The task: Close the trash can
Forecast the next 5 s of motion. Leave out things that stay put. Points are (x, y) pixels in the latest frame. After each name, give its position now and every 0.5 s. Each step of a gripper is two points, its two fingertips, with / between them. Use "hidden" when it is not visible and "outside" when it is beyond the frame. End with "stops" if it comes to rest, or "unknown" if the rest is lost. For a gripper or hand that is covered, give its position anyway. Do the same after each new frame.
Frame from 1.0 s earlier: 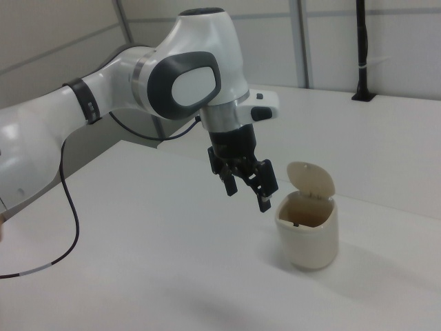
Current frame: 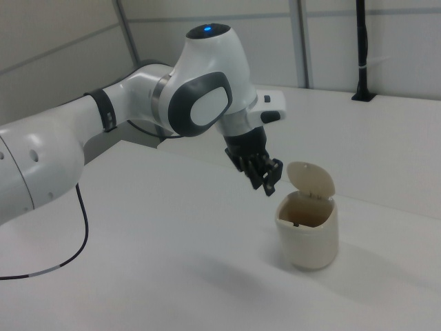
cream trash can lid: (311, 180) (311, 180) (310, 182) (309, 185) (307, 193) (306, 208) stops
gripper: (273, 193)/(260, 187) (291, 156)/(291, 156) (312, 160)/(312, 160) (313, 163)/(313, 163) (309, 198)/(308, 198) (299, 215)/(299, 215) (298, 218)/(298, 218) (292, 201)/(291, 201) (281, 188)/(266, 181) (263, 206)/(232, 192) (259, 213)/(228, 199)

